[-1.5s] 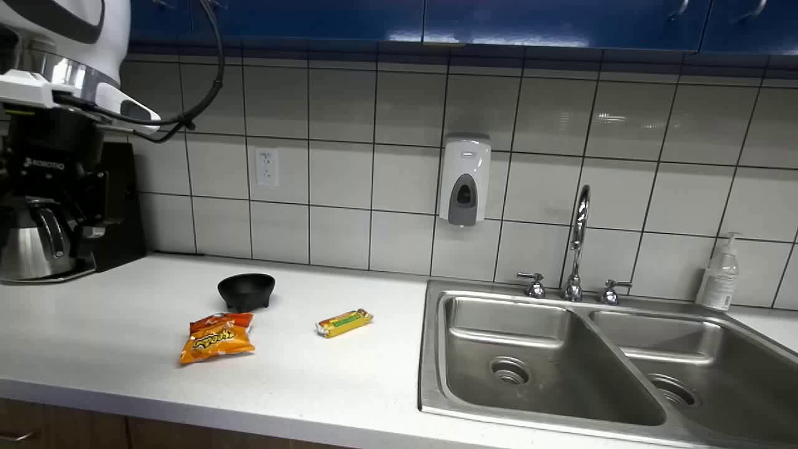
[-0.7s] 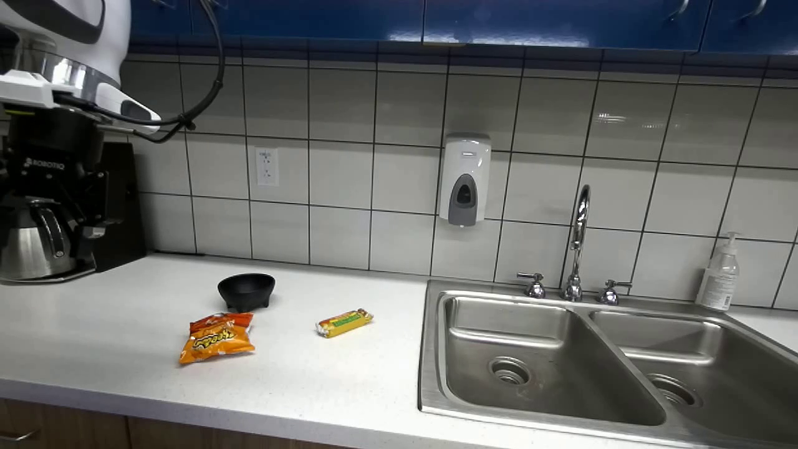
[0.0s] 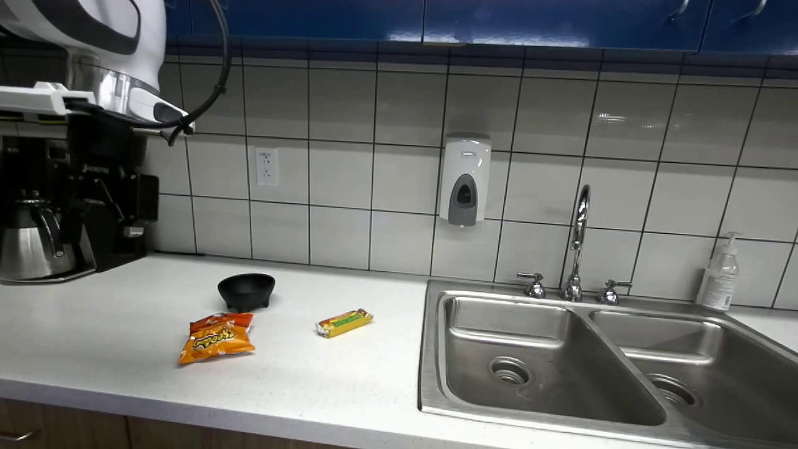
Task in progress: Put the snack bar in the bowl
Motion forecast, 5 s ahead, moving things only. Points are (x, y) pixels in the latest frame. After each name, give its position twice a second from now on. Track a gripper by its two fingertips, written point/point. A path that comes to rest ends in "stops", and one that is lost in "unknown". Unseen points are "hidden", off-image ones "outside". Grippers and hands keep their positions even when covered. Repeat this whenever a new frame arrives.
gripper: (124, 253)/(70, 243) (194, 257)/(151, 248) (243, 266)/(206, 256) (273, 275)/(238, 265) (297, 283)/(263, 273) (314, 293)/(280, 282) (333, 299)/(299, 288) (345, 307)/(311, 295) (349, 316)/(317, 304) (356, 324)/(324, 311) (358, 327)/(327, 314)

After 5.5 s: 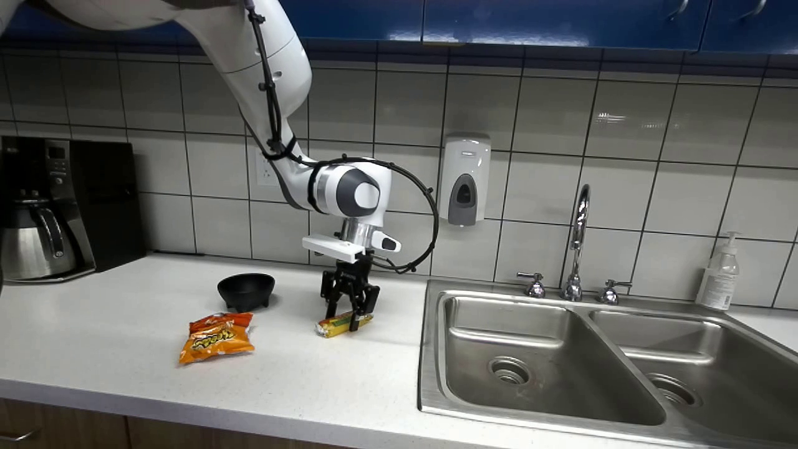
yellow snack bar: (344, 323) (345, 323) (340, 304) (316, 281) (283, 275) (260, 275) (253, 279) (250, 282) stops
gripper: (353, 332)/(329, 322) (348, 333)/(334, 327) (343, 313)/(329, 308) (323, 286)/(307, 282) (290, 276)/(271, 273) (270, 276)/(250, 275) (262, 281)/(241, 281) (265, 279)/(245, 280) (266, 278)/(246, 280) (264, 286)/(244, 288) (274, 276)/(234, 281)

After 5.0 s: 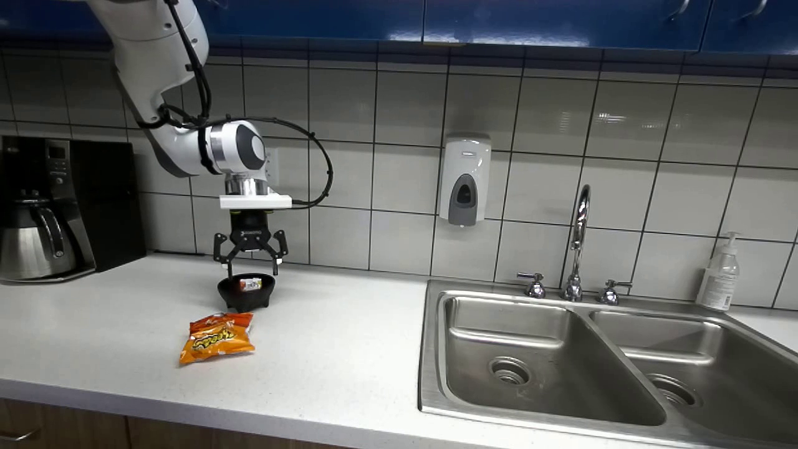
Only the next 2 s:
gripper: (274, 276)/(234, 281) (276, 259)/(235, 264) (266, 262)/(219, 267) (246, 270)/(191, 275) (225, 276)/(161, 282)

